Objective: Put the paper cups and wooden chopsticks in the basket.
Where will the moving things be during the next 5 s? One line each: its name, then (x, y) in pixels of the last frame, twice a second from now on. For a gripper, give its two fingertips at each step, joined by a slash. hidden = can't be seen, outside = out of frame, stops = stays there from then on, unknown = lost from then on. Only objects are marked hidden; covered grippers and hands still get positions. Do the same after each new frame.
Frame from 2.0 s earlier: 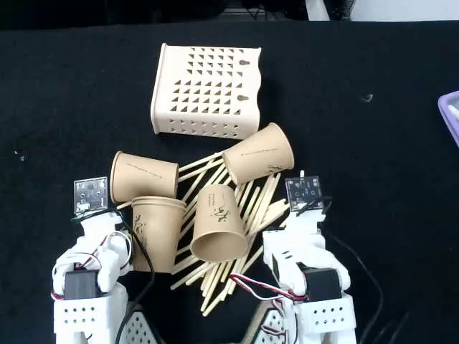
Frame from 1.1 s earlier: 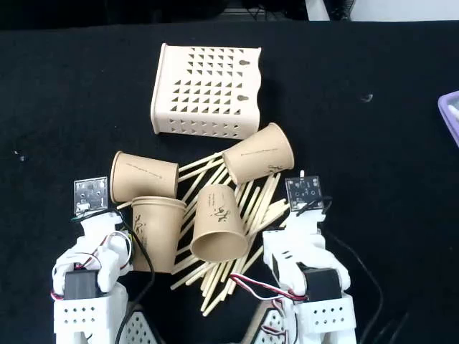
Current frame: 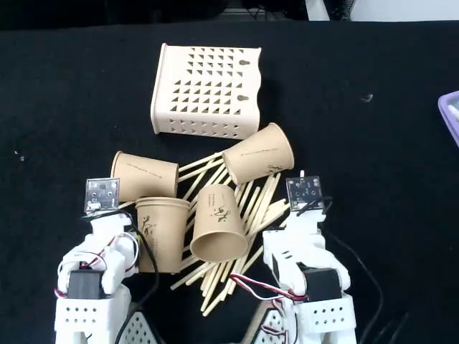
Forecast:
beige perforated basket: (207, 91) (207, 91) (207, 91) (207, 91) (191, 86) (166, 78) (140, 69) (123, 64) stops
brown paper cup: (161, 234) (151, 234) (124, 236) (127, 236) stops
left gripper: (131, 239)/(138, 238) (89, 209)/(97, 207) (34, 169)/(38, 165) (73, 139)/(79, 135) (91, 119)/(98, 115) (95, 107)/(103, 102) (99, 95)/(107, 90) (72, 95)/(80, 90) (76, 75)/(90, 64) (98, 54)/(116, 38) (112, 68)/(124, 57)
right gripper: (285, 231)/(293, 229) (288, 186)/(297, 185) (310, 150)/(318, 148) (300, 121)/(319, 118) (297, 120)/(318, 117) (299, 136)/(317, 135) (300, 153)/(316, 153) (301, 159)/(316, 161) stops

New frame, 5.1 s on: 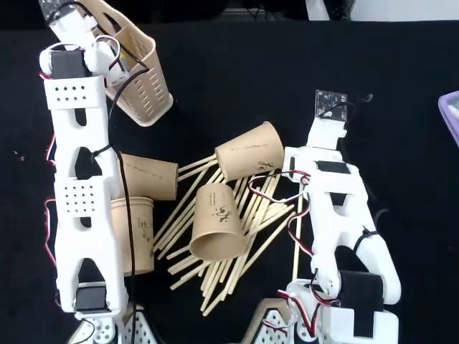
beige perforated basket: (123, 63) (147, 61) (150, 68) (148, 71) (144, 72) (143, 72) (162, 88) (171, 100) (167, 101) (168, 102) (163, 98)
brown paper cup: (251, 151) (251, 151) (251, 151) (251, 151) (251, 151) (251, 151) (251, 151) (251, 151) (251, 151) (251, 151) (248, 134)
wooden chopstick: (170, 178) (170, 178) (170, 178) (170, 178) (170, 178) (170, 178) (170, 178) (170, 178) (170, 178) (170, 178) (176, 163)
left gripper: (115, 70)/(125, 61) (131, 68)/(139, 64) (132, 64)/(144, 59) (118, 69)/(136, 55) (93, 78)/(119, 50) (107, 100)/(129, 72) (122, 97)/(136, 85) (123, 96)/(133, 89) (119, 94)/(130, 88) (107, 79)/(127, 66) (63, 66)/(81, 54)
right gripper: (301, 159)/(316, 161) (301, 159)/(316, 161) (301, 159)/(316, 161) (301, 159)/(316, 161) (301, 159)/(316, 161) (301, 159)/(316, 161) (301, 159)/(316, 161) (306, 156)/(322, 158) (313, 150)/(333, 153) (276, 152)/(295, 149) (265, 150)/(283, 146)

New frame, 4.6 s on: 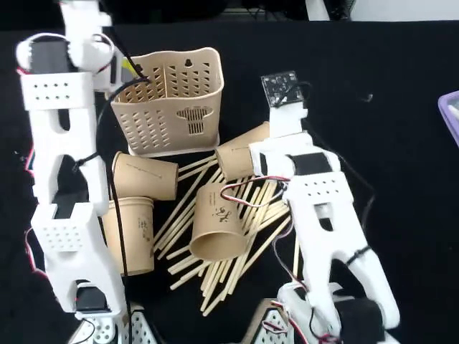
beige perforated basket: (168, 102) (162, 97) (158, 93) stops
brown paper cup: (251, 151) (247, 130) (247, 118) (249, 118) (249, 118) (274, 121) (317, 125) (282, 86) (209, 32) (187, 52) (182, 72)
wooden chopstick: (170, 178) (177, 160) (181, 148) stops
wooden chopstick: (172, 183) (171, 173) (170, 168) stops
left gripper: (104, 75)/(127, 61) (52, 63)/(70, 53) (23, 85)/(36, 81) (41, 140)/(51, 137) (60, 168)/(69, 164) (66, 176)/(74, 171) stops
right gripper: (267, 153)/(285, 148) (265, 150)/(283, 145) (264, 149)/(284, 144) (255, 144)/(279, 143) (249, 139)/(265, 139) (271, 137)/(280, 136) (308, 135)/(316, 133) (269, 95)/(277, 92) (192, 44)/(200, 40) (180, 65)/(191, 60) (190, 84)/(213, 76)

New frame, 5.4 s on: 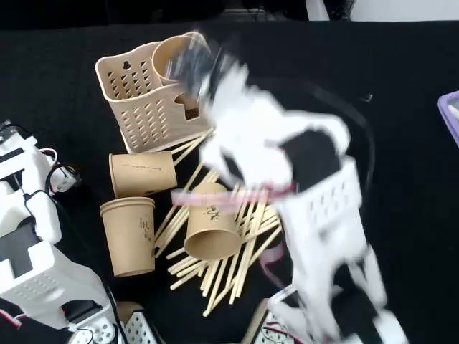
brown paper cup: (212, 222) (201, 221) (191, 220) (192, 217) (202, 213) (209, 170) (190, 64) (183, 47) (185, 47) (187, 47) (185, 55)
right gripper: (212, 149)/(233, 138) (207, 184)/(227, 169) (203, 220)/(221, 201) (206, 227)/(221, 211) (216, 216)/(226, 206) (227, 164)/(236, 160) (216, 49)/(228, 47) (204, 30)/(215, 30) (200, 28)/(214, 29) (197, 26)/(214, 27) (195, 70)/(214, 67)

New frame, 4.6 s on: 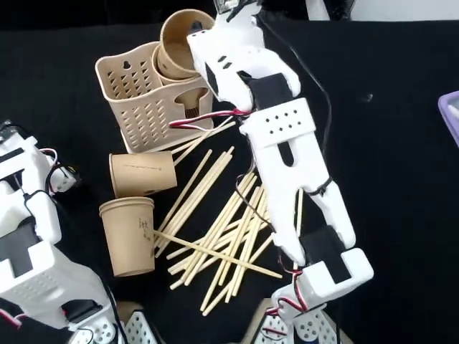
brown paper cup: (188, 47) (185, 57) (181, 67) stops
brown paper cup: (142, 174) (142, 174) (142, 174) (142, 174) (162, 175) (190, 170) (203, 175) (203, 175) (203, 175) (199, 179) (193, 186)
left gripper: (67, 176)/(75, 171) (67, 176)/(75, 171) (67, 176)/(75, 171) (70, 182)/(93, 157) (111, 181)/(143, 161) (174, 176)/(198, 168) (202, 167)/(222, 156) (168, 151)/(188, 144) (102, 166)/(115, 160) (78, 180)/(85, 175) (85, 192)/(93, 188)
right gripper: (196, 26)/(214, 27) (195, 81)/(214, 77) (194, 136)/(214, 126) (235, 187)/(254, 178) (250, 201)/(267, 194) (271, 194)/(288, 191) (281, 192)/(298, 191) (280, 175)/(298, 175) (252, 153)/(273, 150) (228, 153)/(250, 147) (217, 165)/(240, 156)

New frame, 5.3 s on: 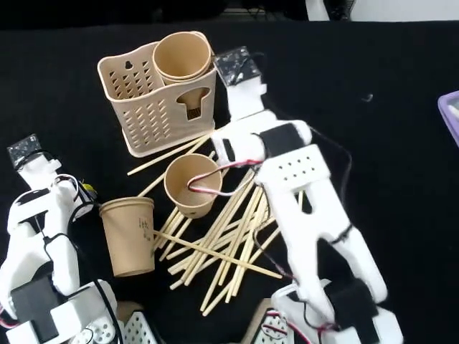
brown paper cup: (193, 186) (193, 186) (191, 161) (189, 122) (187, 83) (185, 52) (186, 49) (182, 46) (183, 59) (183, 64) (183, 64)
right gripper: (222, 152)/(245, 145) (209, 183)/(225, 172) (214, 159)/(222, 153) (211, 114)/(220, 111) (208, 70)/(218, 68) (207, 32)/(217, 32) (200, 21)/(219, 23) (164, 9)/(201, 11) (189, 60)/(217, 55) (165, 156)/(185, 140) (140, 211)/(153, 189)

